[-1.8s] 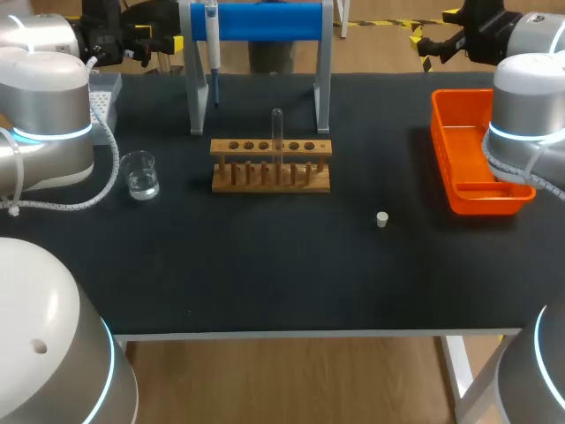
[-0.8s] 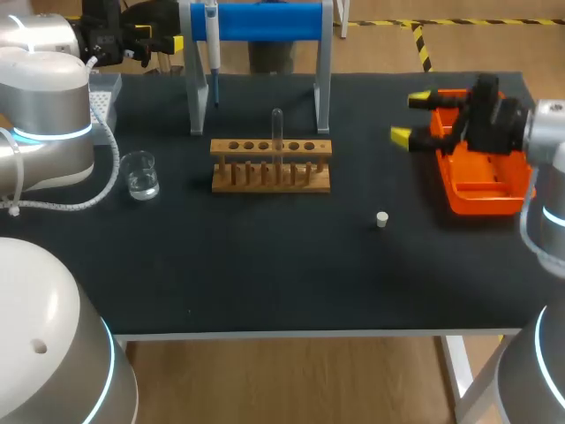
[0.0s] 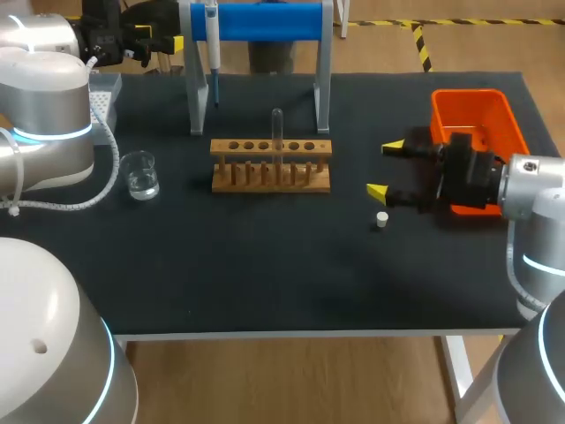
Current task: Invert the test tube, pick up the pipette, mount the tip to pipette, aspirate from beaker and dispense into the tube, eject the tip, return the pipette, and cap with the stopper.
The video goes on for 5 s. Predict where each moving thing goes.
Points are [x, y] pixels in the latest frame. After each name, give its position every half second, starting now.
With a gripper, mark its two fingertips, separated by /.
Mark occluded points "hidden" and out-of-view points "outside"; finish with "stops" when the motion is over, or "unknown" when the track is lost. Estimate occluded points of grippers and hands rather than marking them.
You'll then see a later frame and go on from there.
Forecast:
robot's left gripper: [152, 31]/[181, 40] [157, 32]/[185, 43] [189, 95]/[216, 118] [205, 133]/[231, 160] stops
robot's right gripper: [365, 186]/[378, 151] [364, 187]/[378, 152] [364, 187]/[378, 152] [364, 186]/[378, 152] [365, 187]/[378, 152] [347, 174]/[355, 137] [323, 156]/[324, 121] [297, 140]/[295, 108] [280, 137]/[274, 107] [274, 141]/[266, 112] [269, 142]/[264, 115]

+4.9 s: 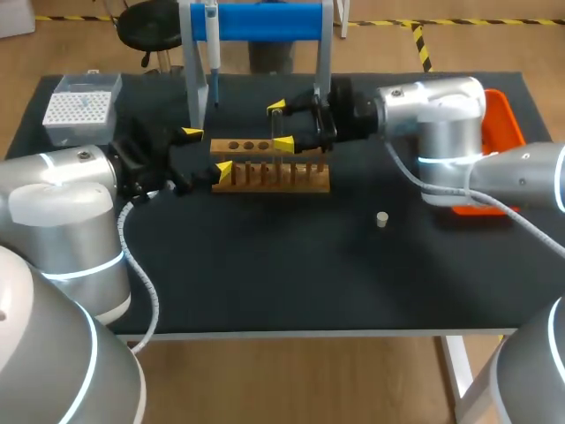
clear glass test tube: [277, 145] [277, 145] [277, 144] [278, 140] [278, 133] [278, 126] [280, 119] [287, 117] [294, 116] [302, 119] [309, 126]
robot's right gripper: [270, 143]/[264, 114] [265, 139]/[262, 119] [263, 132]/[262, 126] [263, 128]/[262, 122] [263, 121]/[262, 114] [262, 112]/[262, 106] [264, 101]/[264, 94] [278, 93]/[277, 85] [282, 95]/[281, 87] [288, 89]/[288, 85] [293, 92]/[293, 93]

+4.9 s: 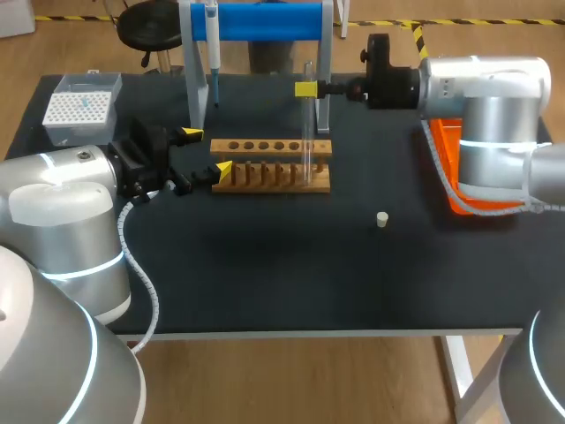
clear glass test tube: [308, 123] [311, 140] [313, 143] [311, 148] stops
robot's left gripper: [204, 135]/[230, 162] [204, 135]/[230, 162] [204, 135]/[230, 162] [204, 135]/[230, 162] [204, 135]/[230, 162] [213, 124]/[236, 158] [224, 126]/[237, 171] [232, 125]/[240, 173] [246, 127]/[247, 169] [270, 138]/[269, 171] [297, 156]/[295, 191]
robot's right gripper: [292, 88]/[292, 89] [294, 103]/[293, 109] [293, 112]/[293, 121] [291, 117]/[291, 126] stops

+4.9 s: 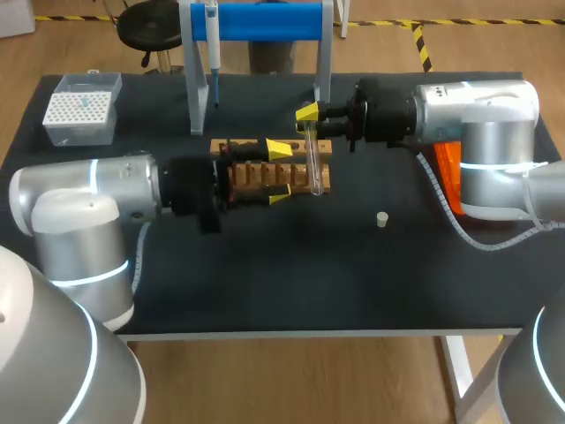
robot's left gripper: [291, 156]/[290, 190] [313, 149]/[310, 185] [324, 148]/[320, 184] [330, 153]/[326, 181] [331, 159]/[328, 176] [329, 165]/[328, 173] stops
robot's right gripper: [293, 117]/[293, 126] [293, 117]/[293, 126] [293, 117]/[293, 126] [293, 117]/[293, 126] [293, 117]/[293, 126] [293, 117]/[293, 125] [293, 109]/[293, 133] [293, 102]/[293, 139] [332, 103]/[329, 127] [350, 135]/[353, 136] [341, 169]/[352, 148]

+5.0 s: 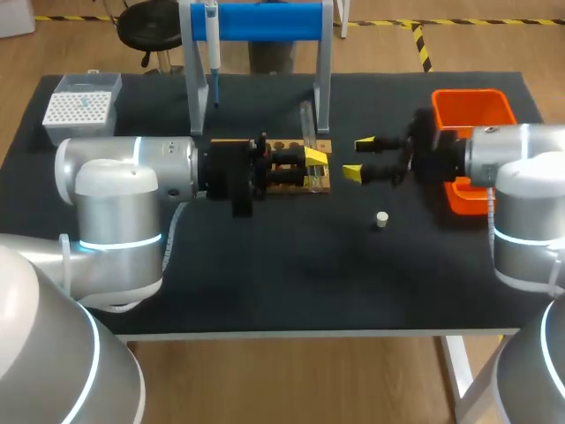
clear glass test tube: [311, 148] [311, 148] [311, 148] [311, 148] [311, 148] [302, 137] [293, 126] [289, 120] [282, 110] [275, 100] [275, 90]
robot's left gripper: [328, 164]/[326, 172] [328, 164]/[326, 172] [328, 164]/[326, 172] [328, 164]/[326, 172] [328, 164]/[326, 172] [321, 149]/[320, 159] [305, 113]/[306, 125] [300, 106]/[301, 116] [276, 82]/[278, 88] [288, 73]/[290, 79] [288, 66]/[289, 74]
robot's right gripper: [341, 169]/[352, 148] [331, 176]/[346, 150] [317, 179]/[334, 150] [307, 179]/[324, 149] stops

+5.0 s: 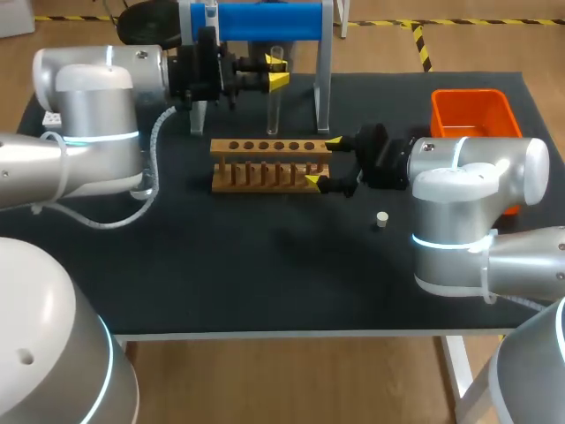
clear glass test tube: [275, 90] [279, 97] [281, 104] [280, 109] [280, 113] [281, 116] [281, 120] [280, 124] [280, 128] [279, 132] [279, 133]
robot's left gripper: [288, 66]/[289, 74] [295, 77]/[296, 84] [293, 81]/[294, 89] [292, 87]/[293, 94] [292, 89]/[293, 96] [293, 93]/[294, 99] [293, 97]/[294, 104] [292, 102]/[293, 108] [291, 106]/[292, 113] [290, 111]/[291, 117] [284, 104]/[286, 119]

